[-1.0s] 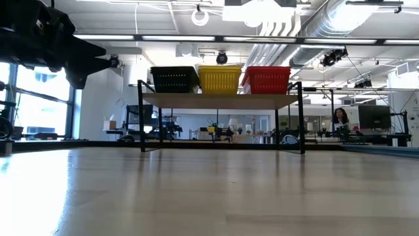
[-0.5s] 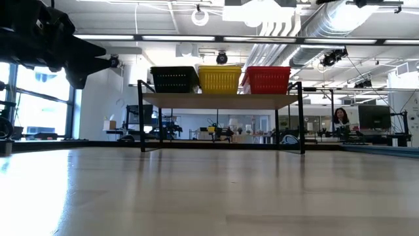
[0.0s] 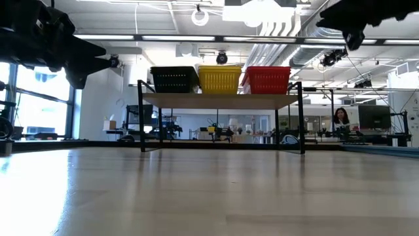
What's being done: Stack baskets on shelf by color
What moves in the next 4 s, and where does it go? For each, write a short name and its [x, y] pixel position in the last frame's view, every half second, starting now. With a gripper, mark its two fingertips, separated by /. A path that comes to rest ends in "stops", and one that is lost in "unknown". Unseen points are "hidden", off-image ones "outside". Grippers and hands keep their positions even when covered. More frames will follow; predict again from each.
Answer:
robot's right gripper: [319, 17]/[317, 23] [333, 37]/[330, 43] [334, 62]/[331, 67] [329, 67]/[327, 71] stops

